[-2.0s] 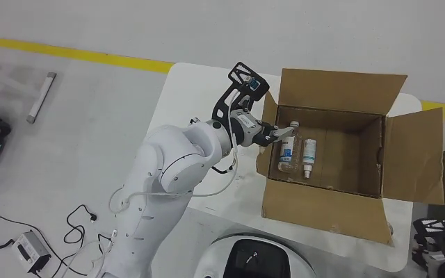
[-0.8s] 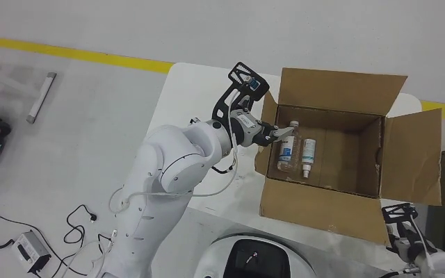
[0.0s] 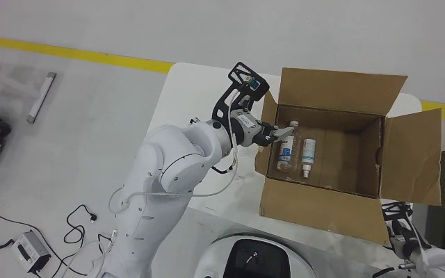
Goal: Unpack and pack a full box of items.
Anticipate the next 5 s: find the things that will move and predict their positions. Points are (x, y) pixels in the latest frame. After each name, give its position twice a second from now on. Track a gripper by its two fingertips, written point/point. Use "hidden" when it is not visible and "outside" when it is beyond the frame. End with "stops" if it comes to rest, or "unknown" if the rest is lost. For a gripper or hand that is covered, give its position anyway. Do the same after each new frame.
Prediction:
round metal flange: hidden hidden hidden hidden hidden (417, 221) hidden hidden hidden (402, 158) (337, 157)
robot's right gripper: (375, 232)/(397, 229) (375, 232)/(395, 229) (374, 232)/(393, 229) (379, 230)/(387, 229) (387, 228)/(395, 227) (437, 217)/outside outside outside outside (397, 162)/(406, 155) (333, 160)/(340, 155)

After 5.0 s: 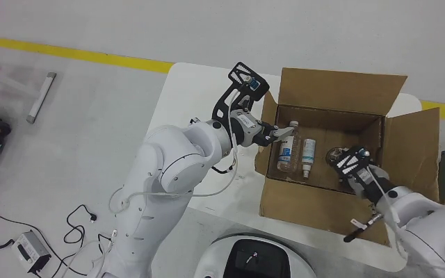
round metal flange: (337, 157) (334, 158) hidden hidden hidden (326, 161) stops
robot's left gripper: (251, 97)/(295, 134) (251, 97)/(295, 134) (251, 97)/(295, 134) (251, 97)/(295, 134) (251, 97)/(295, 134) (251, 97)/(295, 134) (251, 97)/(295, 134) (251, 98)/(294, 134) (217, 97)/(257, 121) (236, 121)/(237, 121) (266, 126)/(266, 127)
robot's right gripper: (333, 160)/(340, 155) (333, 159)/(340, 155) (329, 160)/(335, 156) (324, 160)/(330, 156) (320, 163)/(336, 153) (339, 148)/(341, 147) (415, 119)/(415, 118) outside (442, 155)/(443, 155) (396, 154)/(397, 154) (364, 159)/(364, 158)

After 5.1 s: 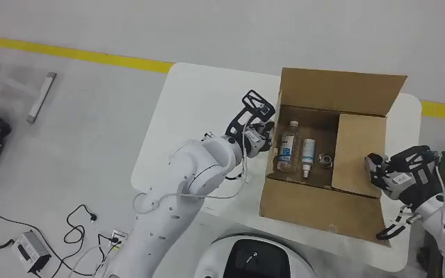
robot's left gripper: (273, 128)/(274, 128) (301, 137)/(301, 138) (305, 149)/(305, 149) (300, 149)/(301, 149) (291, 128)/(315, 157) (280, 137)/(308, 182) (279, 137)/(304, 187) (269, 147)/(279, 203) (277, 152)/(284, 210) (270, 165)/(267, 221) (271, 177)/(266, 229)
robot's right gripper: (363, 158)/(364, 158) (403, 147)/(403, 147) (409, 151)/(410, 151) (403, 152)/(404, 152) (397, 153)/(398, 153) (387, 153)/(387, 153) (381, 154)/(382, 154) (379, 153)/(379, 153) (374, 155)/(375, 155) (375, 157)/(375, 157) (378, 158)/(379, 158)

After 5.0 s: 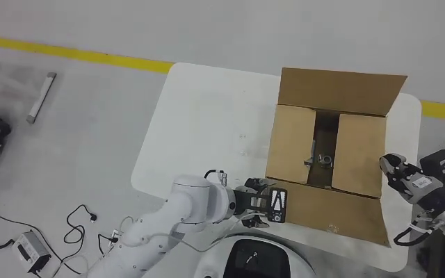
brown cardboard box: (330, 152) (332, 149) (324, 145) (321, 145) (321, 145) (322, 145) (322, 145) (322, 145) (322, 145) (315, 147) (311, 149)
round metal flange: (326, 161) (328, 158) (322, 166) (318, 167) (316, 165) (316, 165) (316, 165) (316, 165) (316, 165) (309, 168) (305, 169)
robot's left gripper: (271, 177)/(266, 229) (278, 179)/(277, 217) (293, 208)/(293, 209) (285, 188)/(286, 204) (282, 145)/(291, 200) (281, 134)/(291, 184) (279, 131)/(290, 181) (276, 140)/(287, 191) (278, 138)/(290, 192) (278, 134)/(292, 189) (278, 129)/(294, 187)
robot's right gripper: (378, 158)/(379, 158) (382, 157)/(382, 157) (386, 153)/(387, 153) (379, 157)/(380, 157) (394, 147)/(394, 147) (376, 155)/(377, 154) (351, 166)/(352, 165) (390, 147)/(390, 147) (379, 169)/(379, 169) (360, 180)/(361, 180) (406, 147)/(406, 147)

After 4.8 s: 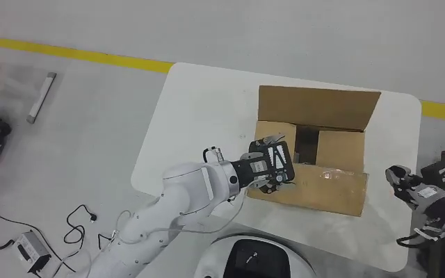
brown cardboard box: (311, 149) (311, 149) (310, 150) (308, 157) (307, 166) stops
robot's left gripper: (278, 131)/(293, 188) (269, 122)/(290, 179) (243, 111)/(274, 162) (243, 113)/(272, 163) (244, 116)/(271, 167) (244, 120)/(270, 170) (226, 125)/(256, 169) (221, 129)/(252, 170) (215, 129)/(248, 169) (214, 131)/(246, 170) (212, 131)/(246, 167)
robot's right gripper: (384, 171)/(384, 170) (394, 115)/(394, 115) (363, 98)/(363, 98) (366, 103)/(366, 103) (360, 125)/(360, 125) (331, 153)/(331, 153) (315, 161)/(316, 161) (320, 152)/(321, 152) (319, 141)/(320, 141) (305, 144)/(305, 143) (305, 142)/(305, 142)

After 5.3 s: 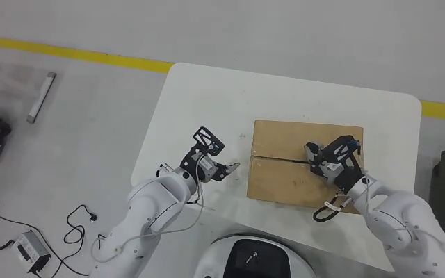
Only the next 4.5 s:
robot's left gripper: (206, 135)/(240, 168) (207, 138)/(240, 171) (216, 147)/(245, 179) (225, 138)/(255, 169) (227, 125)/(261, 157) (232, 115)/(267, 151) (236, 114)/(273, 152) (209, 134)/(243, 167) (221, 134)/(250, 167) (237, 129)/(263, 165)

